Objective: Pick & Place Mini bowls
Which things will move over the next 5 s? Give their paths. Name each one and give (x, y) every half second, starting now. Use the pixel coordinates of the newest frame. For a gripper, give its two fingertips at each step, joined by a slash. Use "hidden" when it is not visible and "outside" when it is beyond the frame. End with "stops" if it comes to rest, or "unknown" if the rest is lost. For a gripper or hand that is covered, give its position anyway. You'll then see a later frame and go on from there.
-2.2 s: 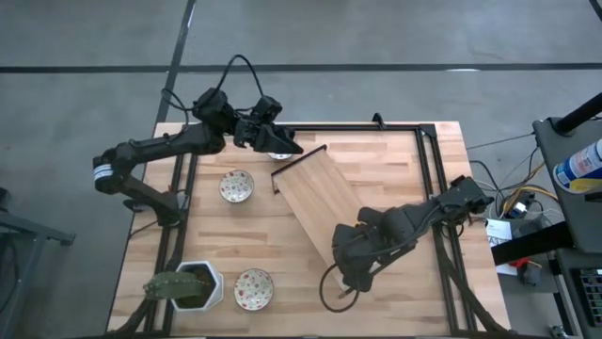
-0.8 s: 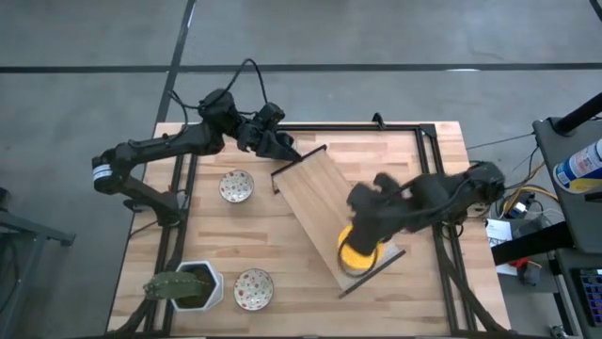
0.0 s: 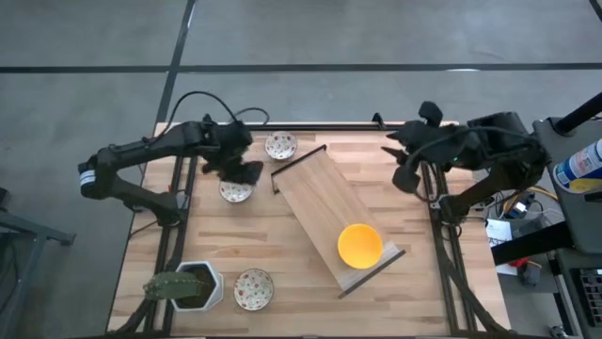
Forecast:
white floral mini bowl: (236, 186) (236, 186) (236, 186) (238, 185) (248, 177) (261, 164) (275, 151) (304, 163) (308, 177) (311, 179) (312, 180)
robot's left gripper: (245, 181)/(255, 182) (224, 159)/(234, 161) (224, 167)/(233, 172) (229, 176)/(233, 178) (233, 170)/(233, 170) (236, 156)/(236, 156) (260, 144)/(260, 144) (295, 161)/(295, 161) (296, 174)/(296, 174) stops
robot's right gripper: (382, 148)/(386, 138) (373, 132)/(377, 122) (351, 135)/(356, 127) (358, 121)/(362, 114) (360, 115)/(364, 109) (360, 114)/(364, 109) (361, 114)/(364, 109) stops

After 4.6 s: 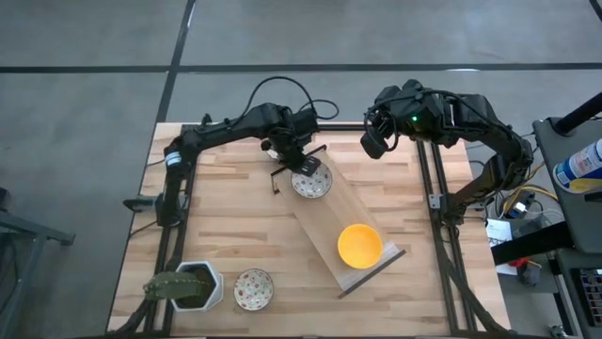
robot's left gripper: (298, 171)/(299, 171) (300, 172)/(300, 172) (301, 172)/(301, 173) (301, 173)/(303, 174) (300, 171)/(305, 174) (296, 158)/(300, 161) (273, 134)/(278, 137) (258, 119)/(263, 121) (256, 135)/(262, 137) (261, 139)/(266, 140) (266, 145)/(270, 145)

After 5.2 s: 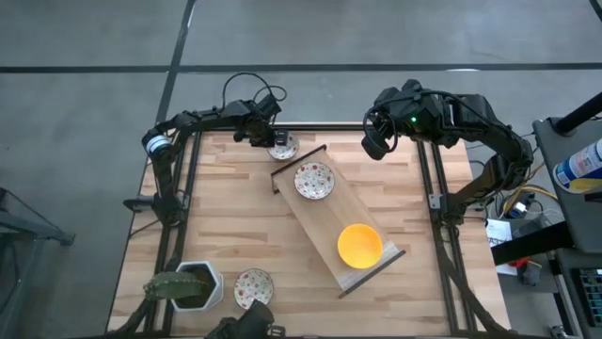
white floral mini bowl: (283, 145) (285, 146) (282, 149) (279, 149) (284, 149) (285, 150) (282, 124) (285, 120) (300, 140) (310, 161) (314, 170)
robot's left gripper: (267, 145)/(271, 145) (270, 143)/(270, 143) (264, 150)/(265, 150) (263, 152)/(268, 152) (270, 151)/(275, 151) (271, 148)/(272, 148) (268, 125)/(268, 125) (271, 117)/(271, 117) (289, 143)/(289, 143) (297, 159)/(297, 159) (299, 165)/(299, 165)

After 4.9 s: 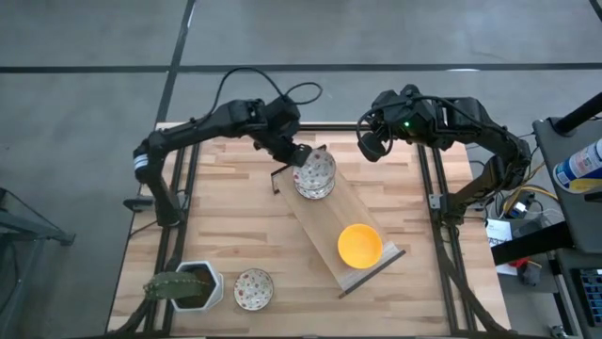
robot's left gripper: (301, 163)/(301, 163) (301, 169)/(301, 169) (300, 168)/(300, 168) (299, 170)/(300, 170) (298, 170)/(301, 171) (299, 167)/(302, 168) (301, 158)/(304, 160) (299, 166)/(303, 167) (292, 168)/(295, 170) (275, 210)/(277, 213) (253, 237)/(254, 241)

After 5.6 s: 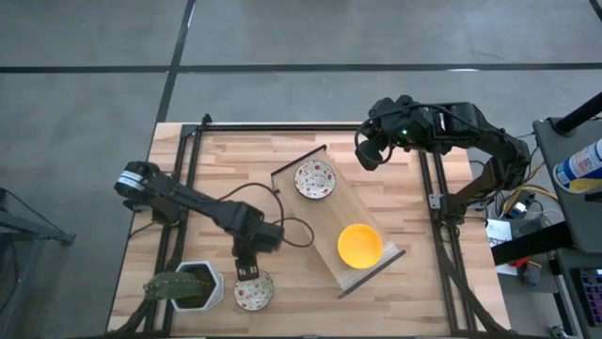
white floral mini bowl: (253, 289) (253, 289) (253, 289) (254, 288) (256, 284) (256, 282) (262, 260) (291, 205) (310, 158) (313, 168) (314, 174)
robot's left gripper: (246, 266)/(246, 270) (248, 267)/(248, 270) (252, 269)/(252, 272) (254, 268)/(254, 272) (254, 271)/(255, 274) (252, 271)/(252, 272) (257, 251)/(257, 251) (287, 198)/(287, 198) (301, 158)/(301, 158) (305, 163)/(305, 163) (301, 166)/(301, 166)

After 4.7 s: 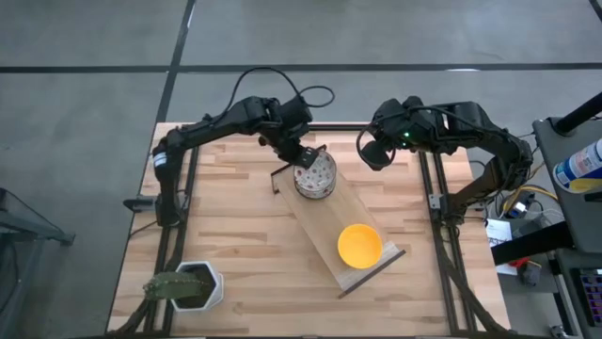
robot's left gripper: (302, 165)/(302, 165) (301, 169)/(301, 169) (300, 168)/(303, 170) (298, 160)/(304, 164) (301, 162)/(306, 166) (302, 162)/(307, 166) (310, 158)/(310, 159) (300, 163)/(300, 163) (266, 181)/(266, 181) (259, 198)/(259, 198) (253, 203)/(253, 203)
robot's right gripper: (369, 131)/(371, 128) (369, 131)/(371, 128) (369, 131)/(371, 128) (369, 131)/(371, 128) (369, 131)/(371, 128) (369, 131)/(371, 129) (358, 144)/(358, 144) (365, 158)/(365, 157) (376, 175)/(376, 175) (375, 182)/(375, 182) (377, 186)/(377, 186)

